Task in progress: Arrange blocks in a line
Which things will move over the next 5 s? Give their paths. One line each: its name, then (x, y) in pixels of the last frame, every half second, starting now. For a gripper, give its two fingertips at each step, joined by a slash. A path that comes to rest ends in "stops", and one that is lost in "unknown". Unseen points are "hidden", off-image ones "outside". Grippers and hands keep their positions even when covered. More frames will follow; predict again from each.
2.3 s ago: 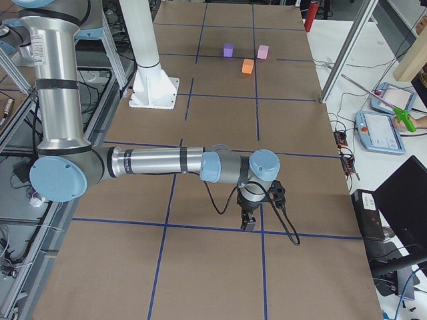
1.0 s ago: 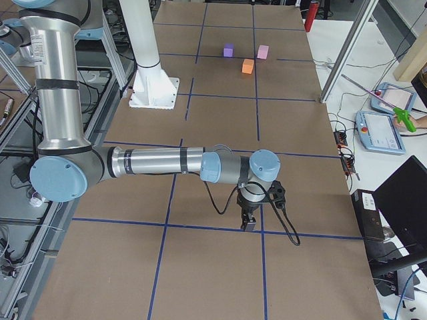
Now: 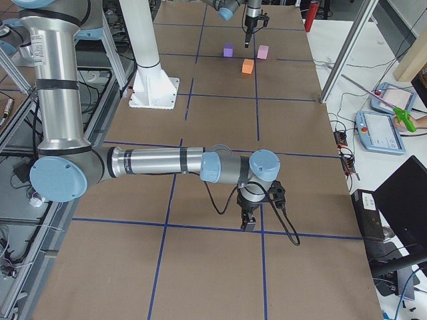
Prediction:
orange block: (248, 66) (248, 66) (248, 66) (248, 66) (248, 66) (248, 66) (248, 65) (248, 55) (249, 45) (250, 34) (248, 37)
left gripper: (246, 47)/(247, 43) (246, 54)/(247, 50) (247, 60)/(247, 56) (247, 64)/(248, 59) (246, 67)/(247, 62) (245, 69)/(246, 64) (247, 69)/(248, 65) (248, 59)/(248, 54) (249, 48)/(249, 44) (250, 38)/(250, 34) (248, 40)/(248, 36)

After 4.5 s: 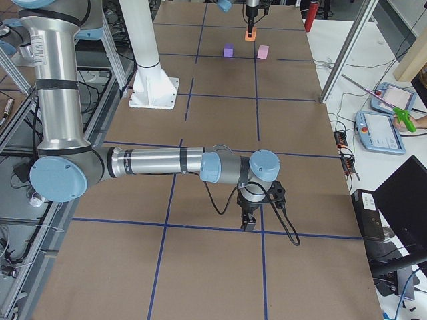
orange block: (250, 34) (248, 37) (247, 41) (245, 44) (244, 46) (243, 49) stops
left gripper: (250, 37)/(250, 33) (248, 40)/(248, 36) (246, 44)/(247, 40) (245, 46)/(245, 42) (244, 49)/(244, 45) (243, 51)/(243, 47) (244, 51)/(244, 47) (245, 49)/(245, 45) (248, 43)/(248, 39) (252, 33)/(252, 29) outside

